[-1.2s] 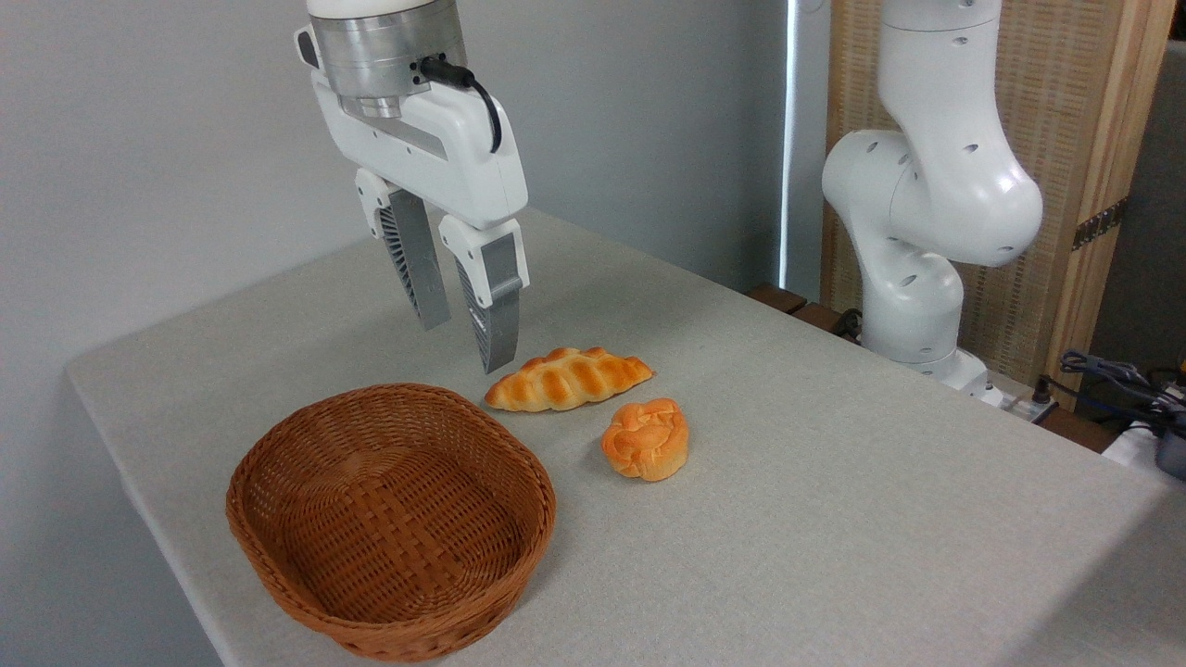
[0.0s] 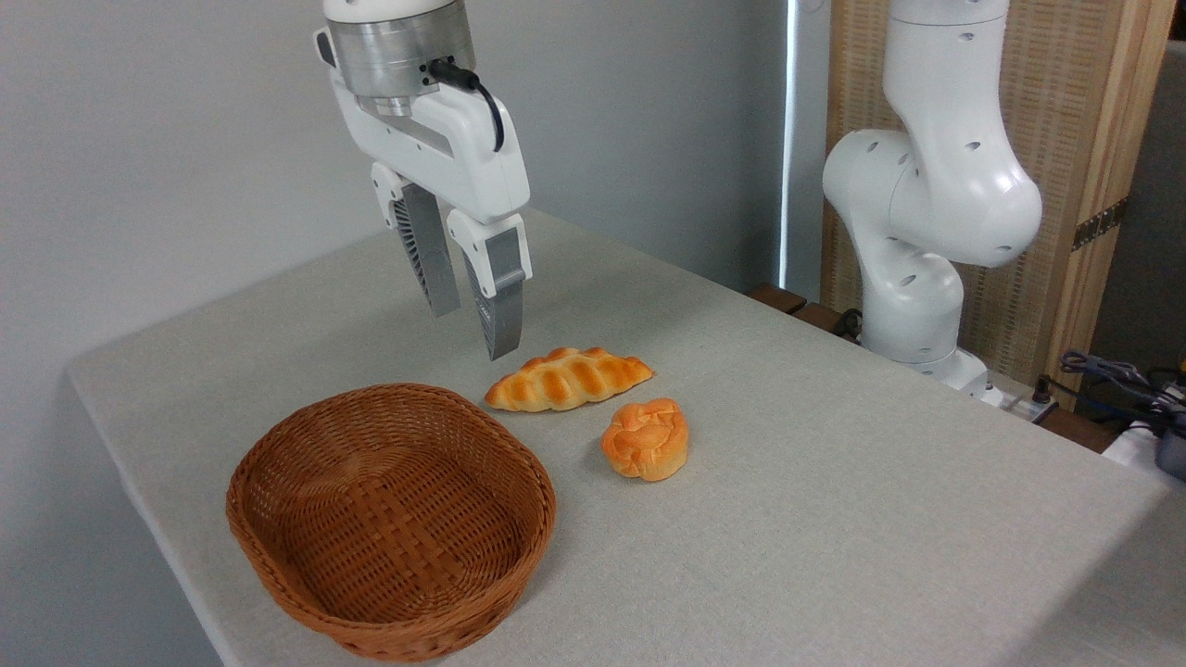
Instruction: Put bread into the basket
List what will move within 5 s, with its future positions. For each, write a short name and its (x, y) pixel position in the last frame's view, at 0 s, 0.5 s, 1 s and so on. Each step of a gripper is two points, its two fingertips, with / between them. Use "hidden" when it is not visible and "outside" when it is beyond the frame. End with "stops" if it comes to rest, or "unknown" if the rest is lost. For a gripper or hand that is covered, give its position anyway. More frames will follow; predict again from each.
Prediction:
long croissant-shaped bread: (569, 380) (569, 380) (569, 380) (569, 380) (569, 380) (569, 380) (569, 380) (568, 379) (552, 379) (486, 395) (420, 410)
robot gripper: (447, 311)/(504, 354) (500, 326)/(544, 369) (547, 339)/(576, 379) (557, 347)/(577, 379) (559, 359)/(582, 394) (563, 368)/(587, 401) (565, 372)/(584, 400) (567, 373)/(581, 393) (552, 371)/(564, 388) (487, 382)/(503, 402) (421, 393)/(442, 417)

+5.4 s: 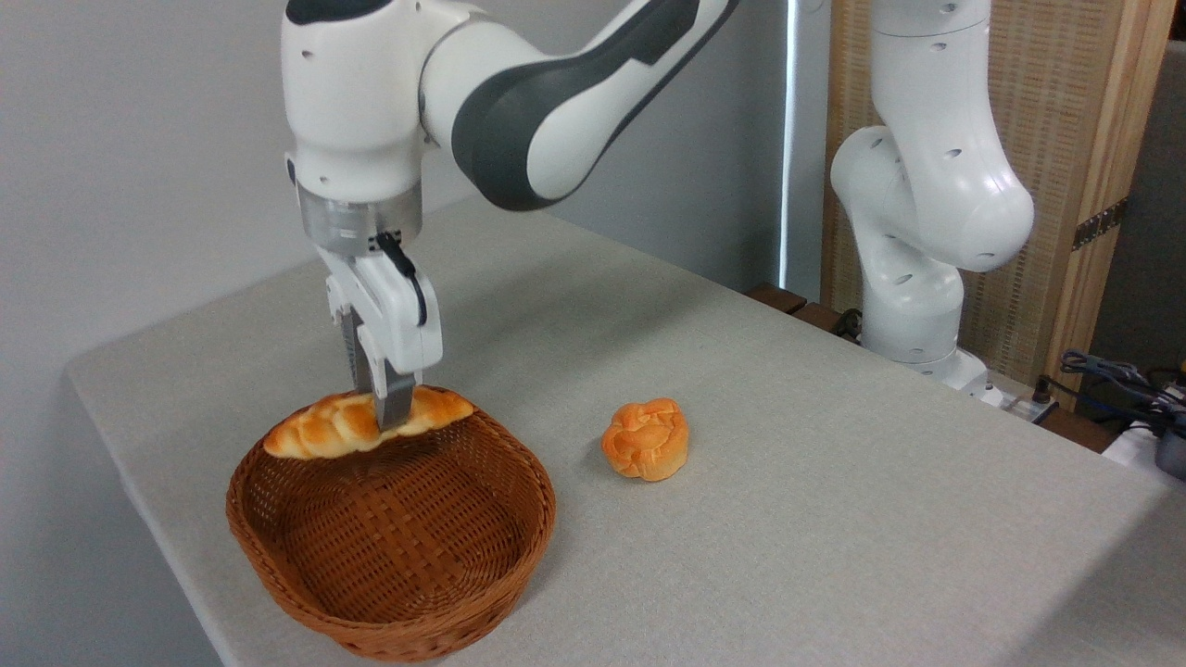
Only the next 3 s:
long croissant-shaped bread: (367, 422) (368, 450) (368, 477) (369, 504) stops
robot gripper: (369, 402)/(393, 428) (361, 408)/(390, 445) (354, 414)/(388, 461) (347, 421)/(385, 478) (390, 378)/(439, 429) (433, 335)/(492, 380) (460, 309)/(524, 350)

